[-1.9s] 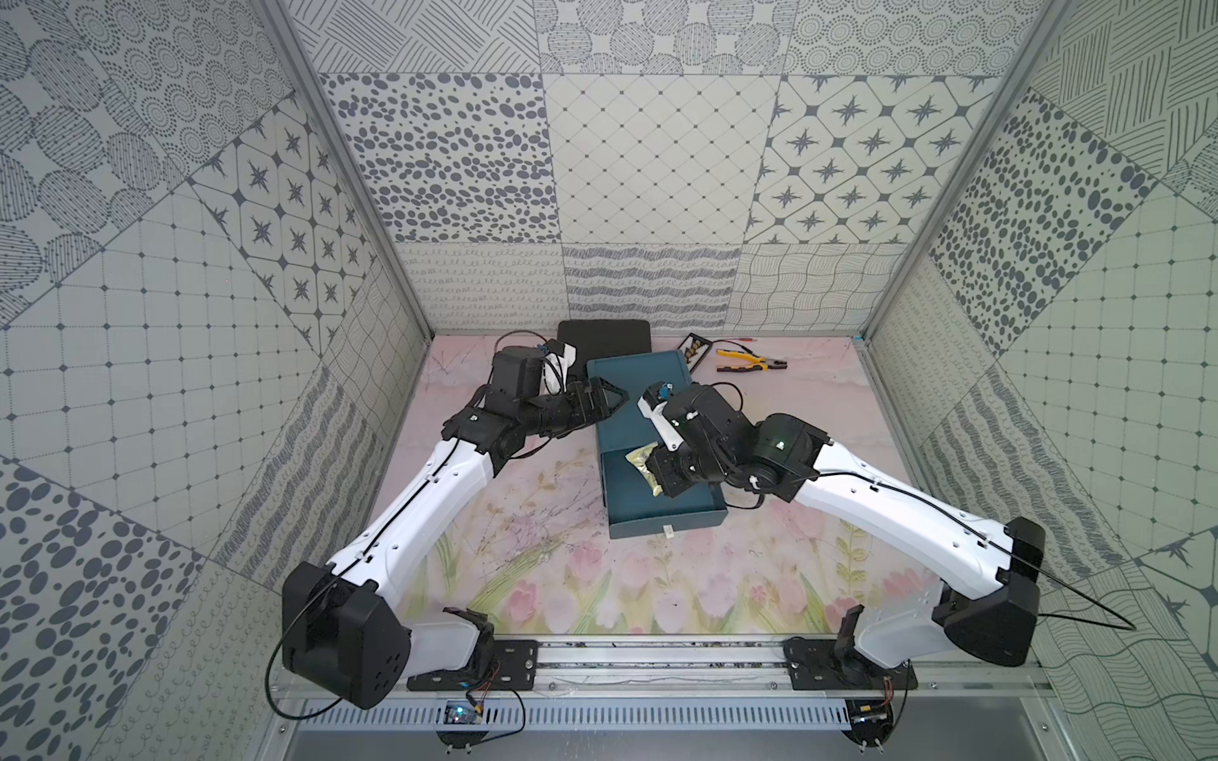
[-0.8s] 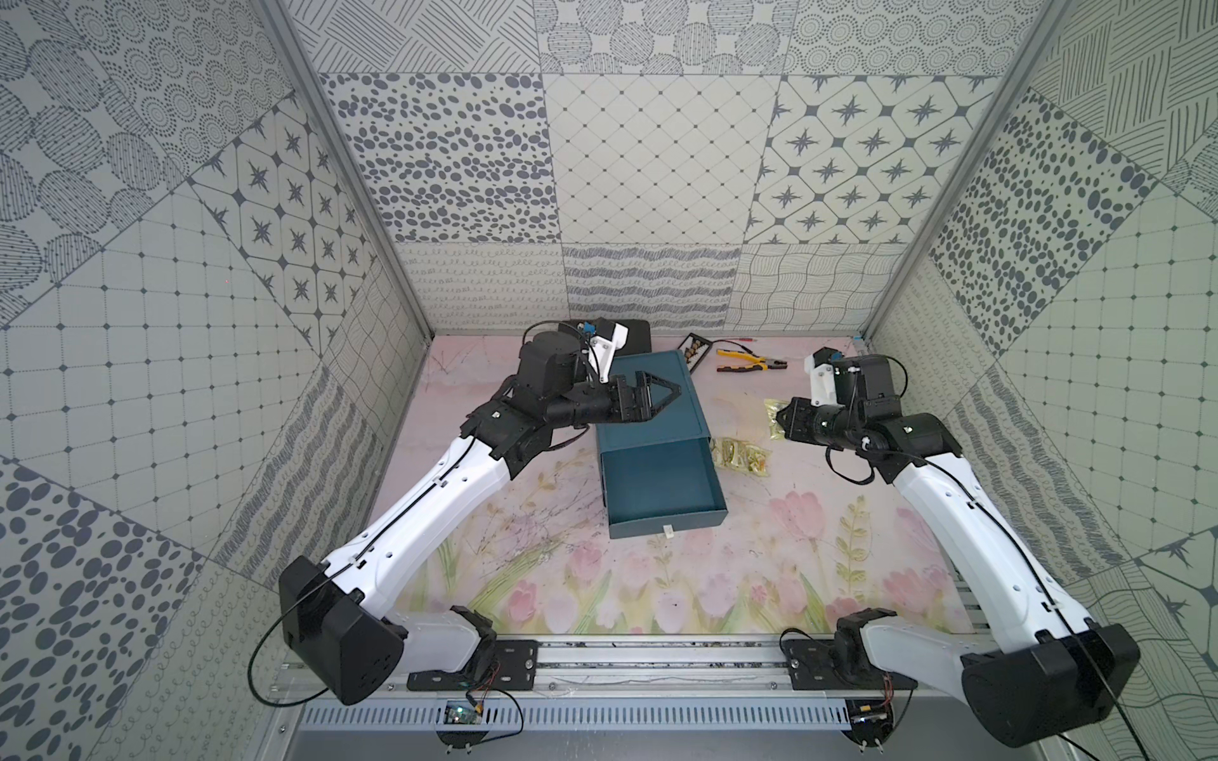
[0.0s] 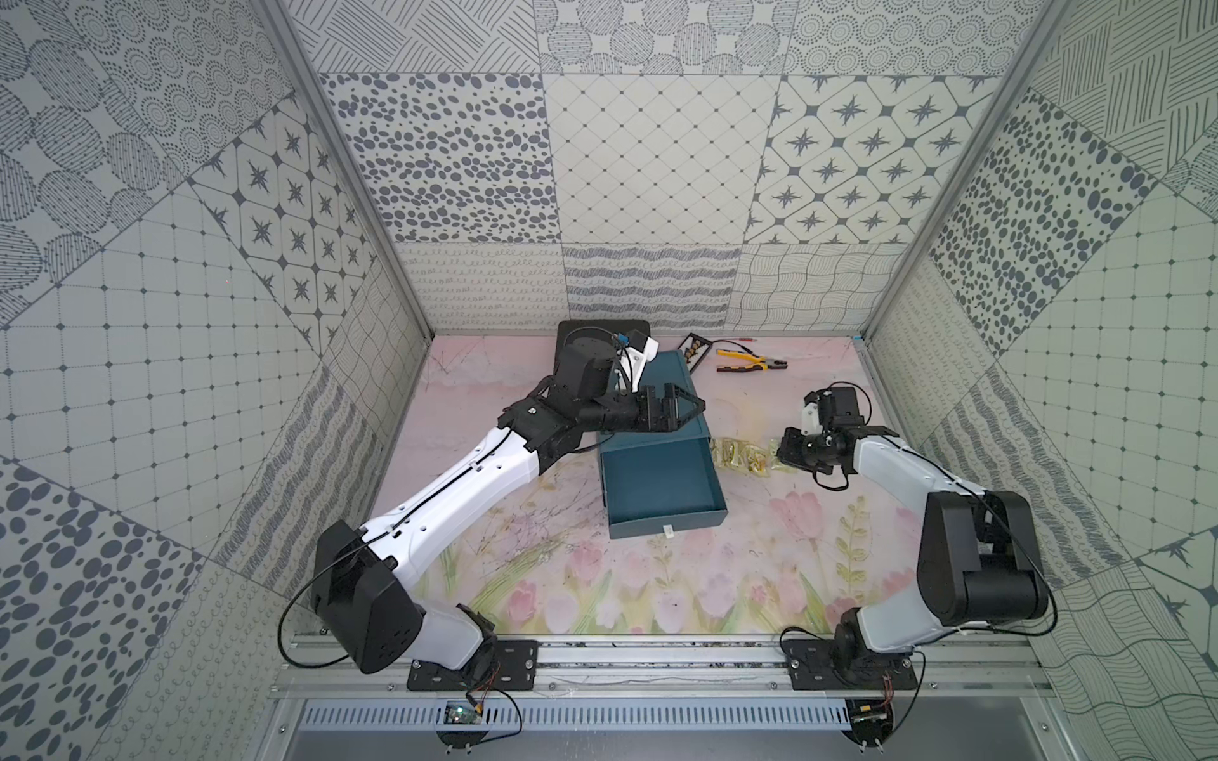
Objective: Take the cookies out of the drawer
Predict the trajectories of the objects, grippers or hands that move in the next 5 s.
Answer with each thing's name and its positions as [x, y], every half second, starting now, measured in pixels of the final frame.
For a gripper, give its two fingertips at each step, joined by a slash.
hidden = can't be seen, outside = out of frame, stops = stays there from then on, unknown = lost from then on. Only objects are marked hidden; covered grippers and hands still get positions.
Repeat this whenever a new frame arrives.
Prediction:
teal drawer with white tab: [660, 483] [660, 483] [660, 483] [660, 483] [660, 483] [653, 484] [649, 482] [645, 449] [644, 431] [643, 424] [642, 419]
robot's left gripper: [668, 405]/[702, 406] [659, 397]/[695, 400] [638, 392]/[676, 395] [609, 390]/[646, 386] [611, 394]/[647, 388] [607, 390]/[643, 382] stops
robot's right gripper: [778, 453]/[784, 455] [770, 456]/[783, 461] [765, 451]/[791, 460] [743, 436]/[773, 440] [717, 502]/[747, 503] [704, 551]/[732, 544] [687, 539]/[713, 530] [682, 501]/[702, 498] [678, 474]/[697, 472] [679, 475]/[688, 474] [660, 464]/[661, 464]

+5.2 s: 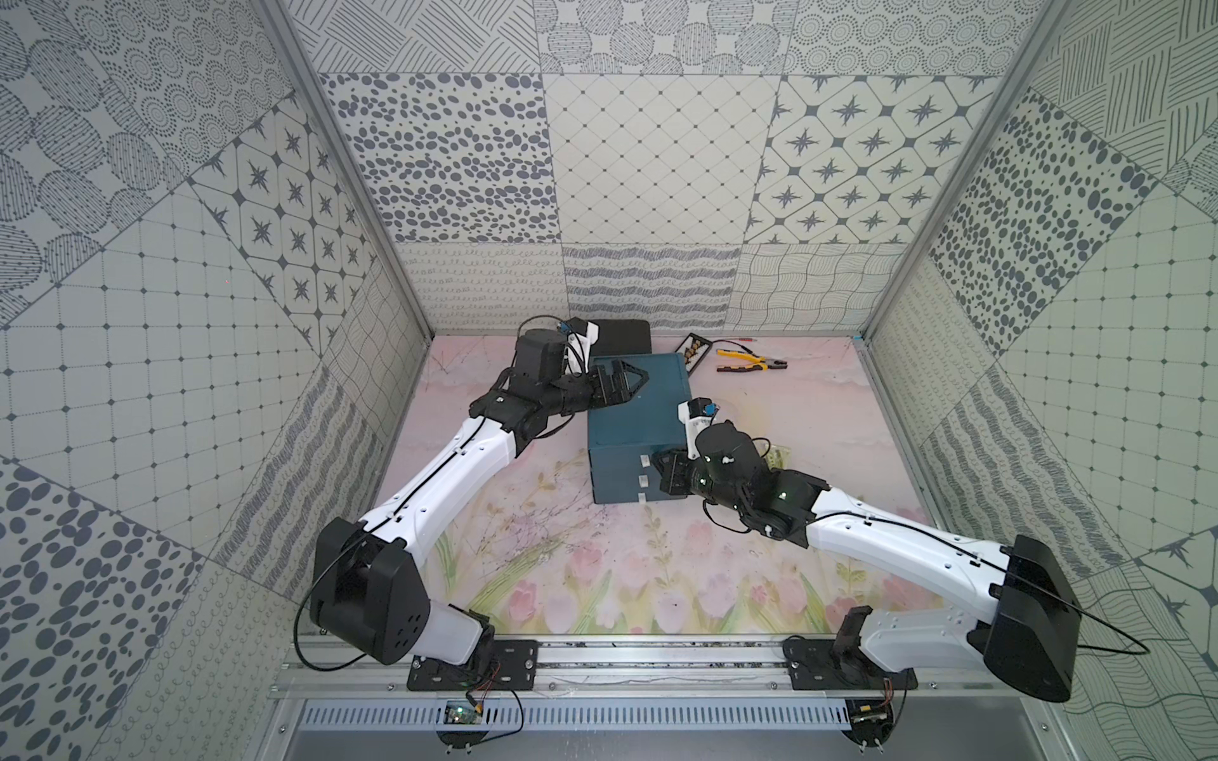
teal drawer with white tab: [641, 441] [641, 441] [641, 441] [641, 441] [641, 439] [641, 442] [642, 446] [644, 465] [650, 490] [653, 500] [653, 500]
black cookie packet: hidden hidden hidden hidden hidden hidden hidden [633, 477] [638, 501] [641, 512] [641, 512]
black cookie packet: hidden hidden hidden hidden hidden hidden hidden [610, 482] [615, 507] [619, 517] [619, 517]
black cookie packet: hidden hidden hidden hidden hidden hidden hidden [656, 473] [661, 496] stops
black cookie packet: hidden hidden hidden hidden hidden hidden hidden [677, 469] [682, 490] stops
robot's left gripper: [613, 383]/[646, 377] [604, 396]/[638, 390] [600, 403]/[634, 397] [602, 402]/[635, 395] [604, 401]/[636, 395] [605, 400]/[637, 394] [606, 401]/[638, 394] [605, 401]/[637, 393] [606, 400]/[637, 391] [606, 398]/[637, 390] [593, 404]/[626, 395]
robot's right gripper: [653, 457]/[655, 457] [663, 453]/[669, 453] [665, 483]/[674, 485] [647, 482]/[655, 486] [640, 481]/[648, 487] [641, 476]/[643, 478] [644, 484]/[645, 485] [648, 511]/[649, 511] [657, 537]/[659, 538] [658, 546]/[662, 547] [663, 535]/[683, 537]

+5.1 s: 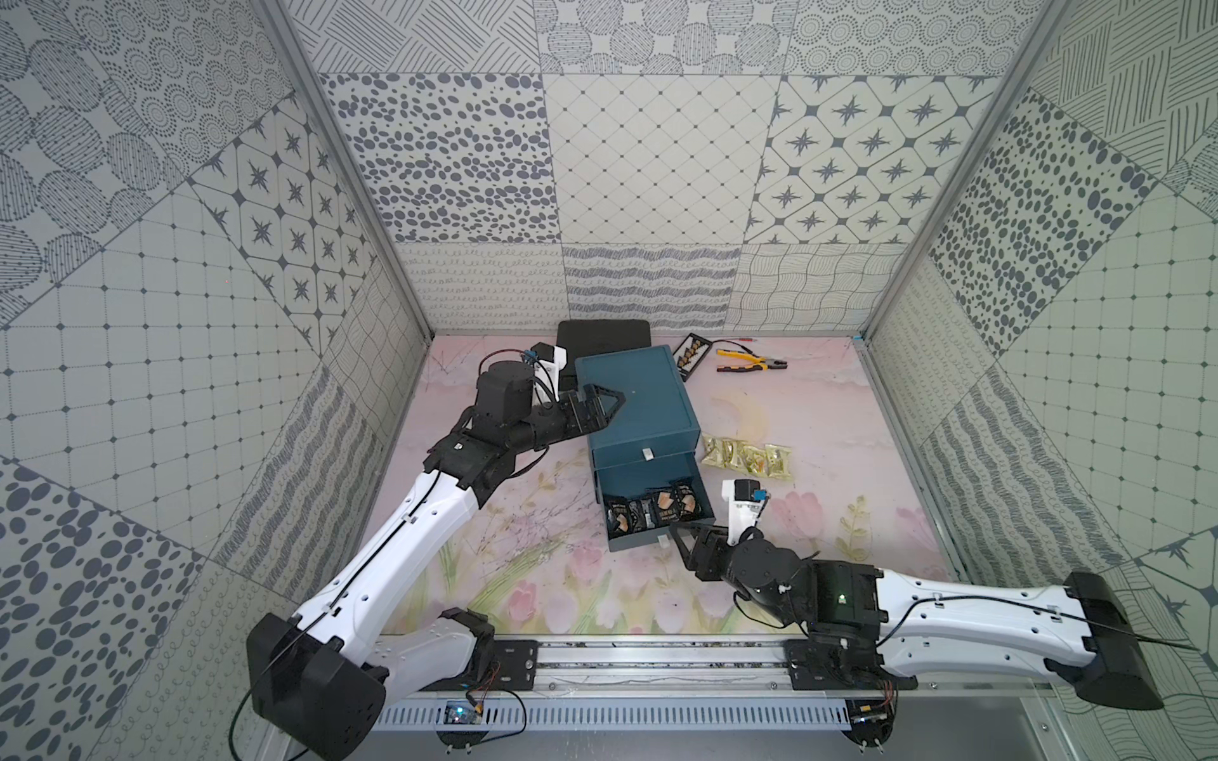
black cookie packet: [641, 512] [641, 512] [641, 512] [641, 512] [641, 512] [641, 512] [639, 511] [642, 507] [662, 491] [695, 467] [727, 457]
robot's left gripper: [589, 406]/[622, 397] [573, 444]/[607, 434] [570, 470]/[604, 456] [574, 470]/[608, 454] [579, 468]/[612, 453] [585, 465]/[617, 450] [588, 457]/[620, 443] [588, 447]/[620, 433] [585, 433]/[618, 420] [606, 445]/[644, 443] [626, 455]/[665, 459]
robot's right gripper: [671, 525]/[689, 527] [660, 475]/[681, 477] [662, 483]/[685, 483] [634, 490]/[656, 488] [626, 500]/[649, 497] [636, 516]/[661, 512] [625, 513]/[648, 509] [640, 505]/[646, 503] [660, 489]/[665, 488] [696, 461]/[699, 461] [723, 459]/[727, 459]

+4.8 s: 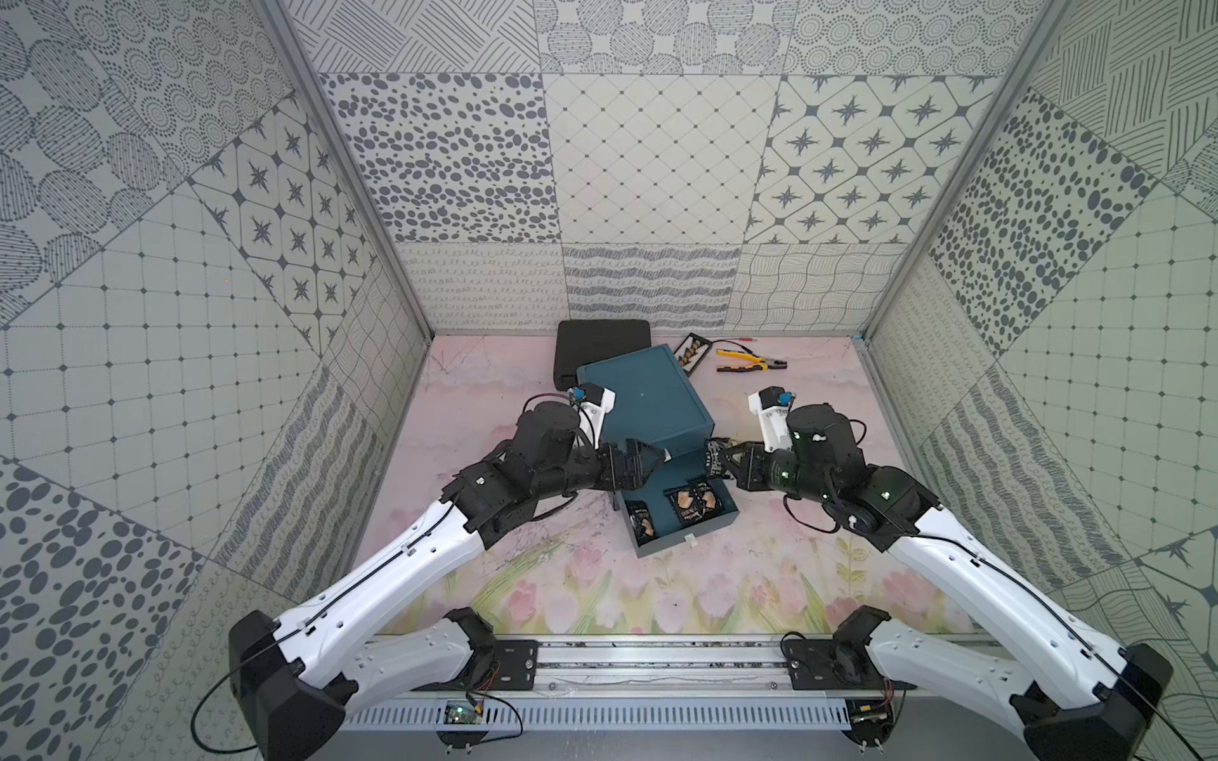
teal drawer with white tab: [672, 500] [666, 500] [656, 498] [649, 495] stops
black cookie packet: [718, 457] [740, 459] [748, 475] [722, 486] [718, 489] [719, 489] [719, 489] hidden hidden hidden hidden
black cookie packet: [641, 523] [632, 518] [621, 511] [613, 508] stops
black cookie packet: [685, 502] [678, 502] [667, 502] [660, 500] [660, 500] [660, 500] [660, 500] [660, 500] hidden hidden hidden
black cookie packet: [706, 497] [699, 497] [688, 497] [681, 497] [681, 497] [681, 497] [681, 497] hidden hidden hidden hidden
robot's left gripper: [624, 451]/[662, 454] [628, 452]/[668, 453] [612, 448]/[654, 444] [586, 439]/[630, 433] [564, 444]/[609, 438] [543, 463]/[588, 454] [537, 484]/[577, 469] [552, 487]/[588, 470] [562, 485]/[595, 469] [563, 479]/[596, 464] [559, 473]/[592, 458]
robot's right gripper: [717, 456]/[721, 456] [746, 457]/[749, 458] [748, 474]/[751, 475] [720, 484]/[724, 484] [711, 487]/[728, 490] [713, 457]/[737, 460] [675, 470]/[701, 467] [631, 497]/[658, 489] [612, 509]/[638, 498] [605, 504]/[624, 496] [626, 493]/[631, 491]

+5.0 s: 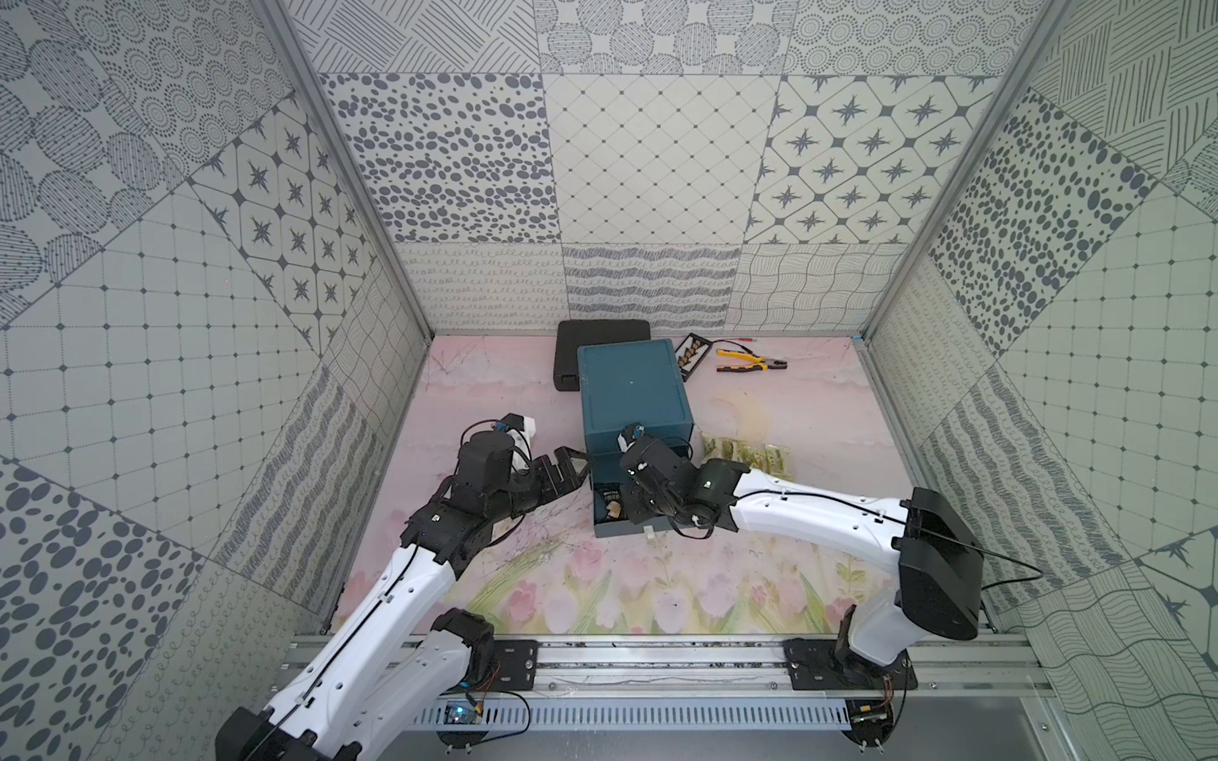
black cookie packet: [609, 502] [609, 502] [609, 502] [607, 498] [607, 498] [628, 512] stops
robot's left gripper: [559, 473]/[592, 458] [559, 463]/[593, 447] [572, 425]/[605, 409] [579, 421]/[611, 405] [578, 417]/[610, 401] [577, 404]/[609, 389] [577, 407]/[609, 392] [570, 413]/[604, 399] [561, 424]/[595, 411] stops
robot's right gripper: [626, 493]/[631, 491] [635, 483]/[663, 475] [614, 506]/[641, 496] [600, 501]/[631, 489] [600, 500]/[630, 490] [621, 505]/[651, 494] [621, 506]/[650, 496] [626, 498]/[637, 495] [638, 476]/[643, 475] [645, 462]/[668, 456] [626, 496]/[653, 488]

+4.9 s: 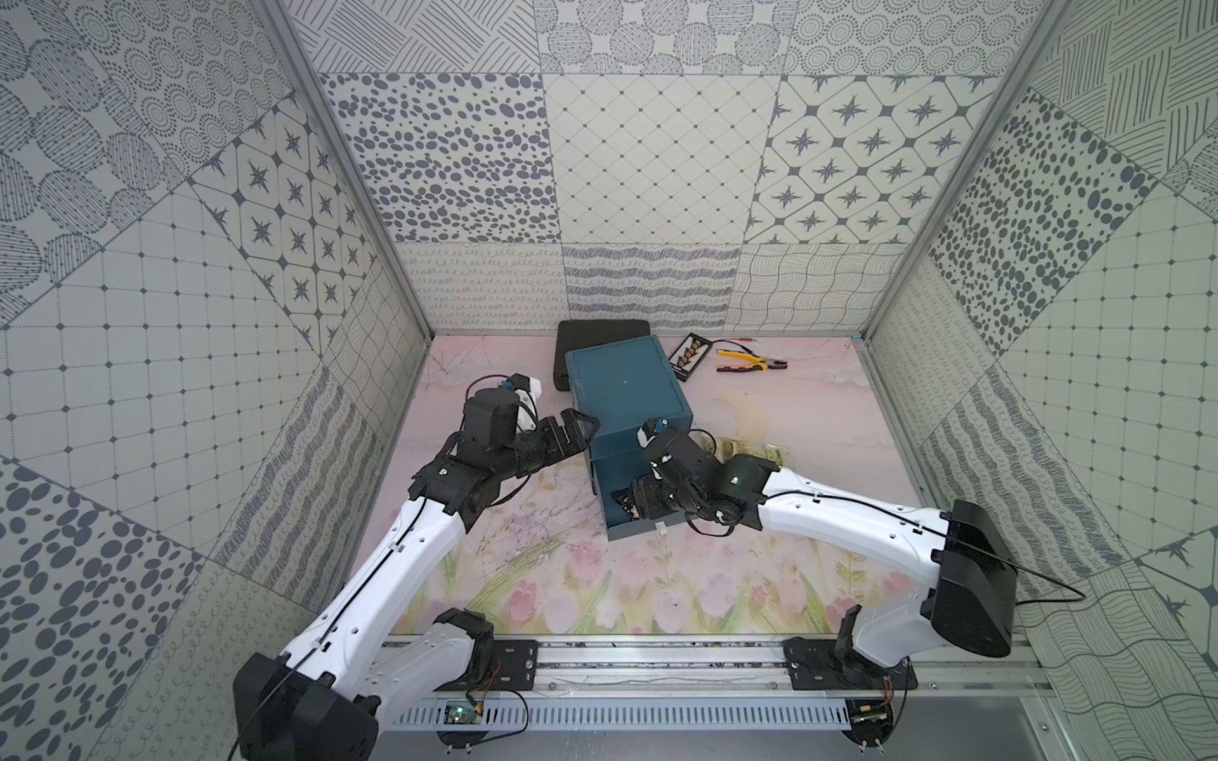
black cookie packet: [630, 504] hidden hidden hidden [638, 494] [638, 493] [655, 481] [678, 474] [740, 491] [758, 498] [746, 497]
robot's left gripper: [562, 436]/[597, 421] [573, 414]/[606, 398] [575, 409]/[606, 390] [576, 408]/[605, 388] [577, 409]/[606, 389] [577, 407]/[605, 388] [573, 404]/[602, 386] [572, 418]/[604, 403] [591, 442]/[628, 437] [590, 455]/[628, 450] [586, 454]/[625, 448]
robot's right gripper: [630, 493]/[656, 485] [610, 501]/[638, 491] [608, 500]/[637, 490] [633, 497]/[661, 488] [625, 503]/[653, 494] [637, 496]/[646, 493] [643, 469]/[651, 467] [676, 467]/[683, 465] [757, 470]/[763, 471] [754, 485]/[759, 486] [742, 482]/[750, 482]

